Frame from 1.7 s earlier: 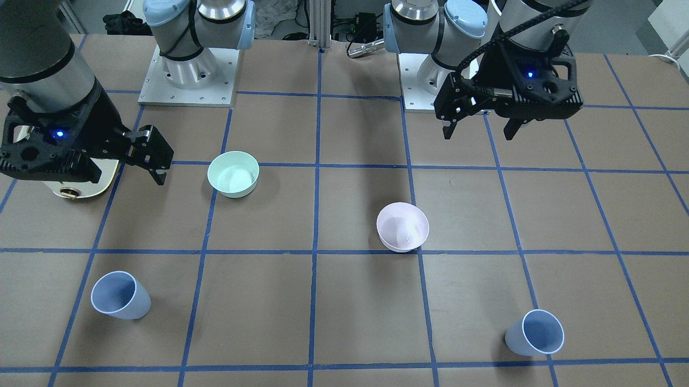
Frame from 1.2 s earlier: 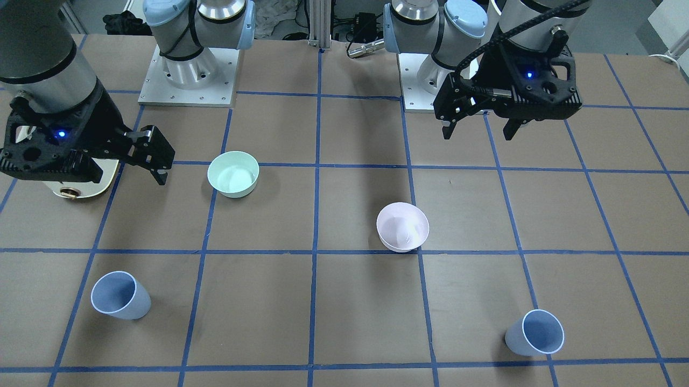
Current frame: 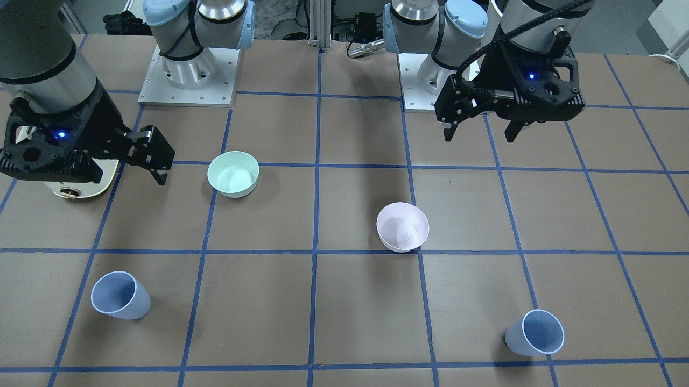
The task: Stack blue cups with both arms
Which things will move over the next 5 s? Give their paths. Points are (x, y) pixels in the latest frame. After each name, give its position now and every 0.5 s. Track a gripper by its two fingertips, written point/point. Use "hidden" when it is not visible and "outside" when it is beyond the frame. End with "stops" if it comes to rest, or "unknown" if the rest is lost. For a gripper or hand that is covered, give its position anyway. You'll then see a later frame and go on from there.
blue cup: (535, 333) (535, 333) (535, 333) (535, 333) (535, 333) (535, 333) (535, 333) (534, 334) (533, 334) (507, 322) (436, 289)
robot's left gripper: (504, 139)/(448, 138) (503, 142)/(448, 141) (502, 145)/(448, 144) (503, 149)/(448, 148) (504, 160)/(449, 159) (518, 235)/(464, 237) (555, 306)/(504, 309) (561, 330)/(515, 333) (537, 335)/(506, 337) (514, 333)/(511, 333) (437, 303)/(434, 302)

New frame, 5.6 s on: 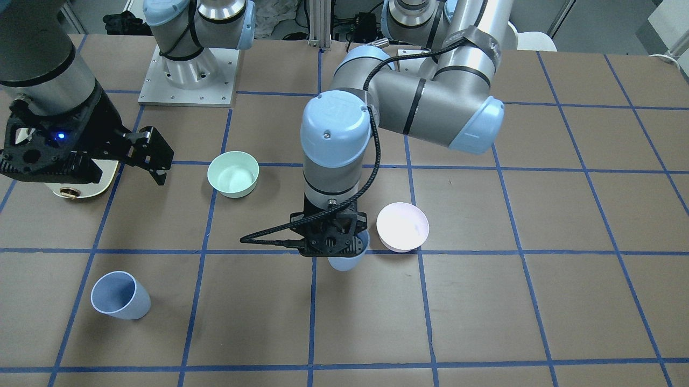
blue cup: (348, 248) (334, 236) (320, 224) stops
robot's left gripper: (330, 243)/(328, 243) (308, 221)/(306, 221) (311, 221)/(298, 222) (354, 218)/(310, 221) (440, 159)/(386, 158) (477, 135)/(425, 136) (484, 147)/(433, 148) (489, 148)/(438, 149) stops
robot's right gripper: (162, 180)/(102, 179) (161, 180)/(102, 178) (162, 180)/(102, 178) (162, 179)/(103, 177) (135, 205)/(78, 201) (79, 274)/(25, 267) (82, 314)/(31, 311) (89, 319)/(39, 316) (96, 317)/(48, 314) (101, 315)/(54, 312) (99, 308)/(51, 305)

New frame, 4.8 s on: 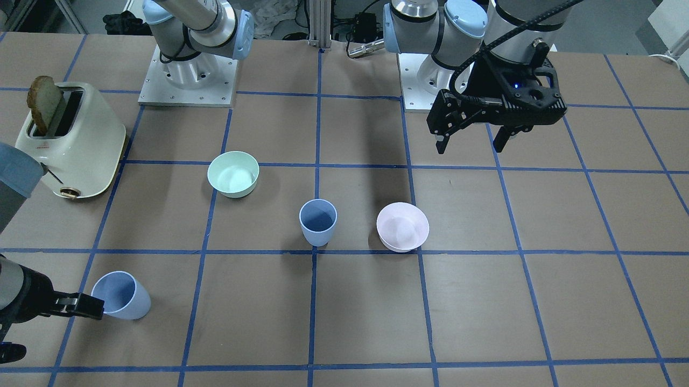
blue cup: (121, 296) (121, 296) (121, 296) (121, 296) (184, 266) (261, 230) (301, 211) (307, 208) (313, 205) stops
robot's right gripper: (99, 314)/(51, 311) (108, 299)/(62, 296) (114, 296)/(76, 294) (98, 292)/(95, 291) (137, 260)/(135, 260) (239, 218)/(237, 218) (293, 196)/(291, 195) (296, 192)/(294, 192) (296, 193)/(294, 192) stops

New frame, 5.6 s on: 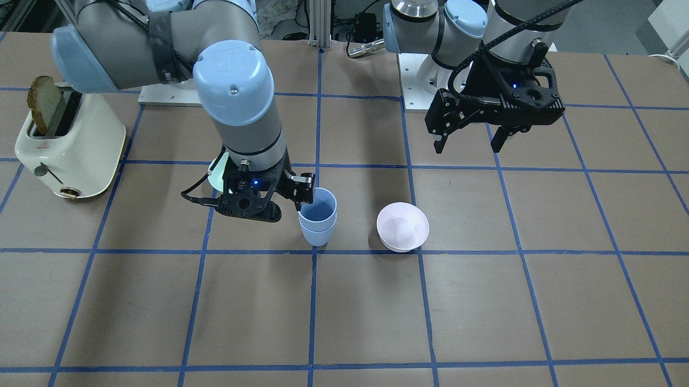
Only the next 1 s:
robot's right gripper: (289, 208)/(252, 203) (185, 214)/(131, 208) (161, 152)/(102, 148)

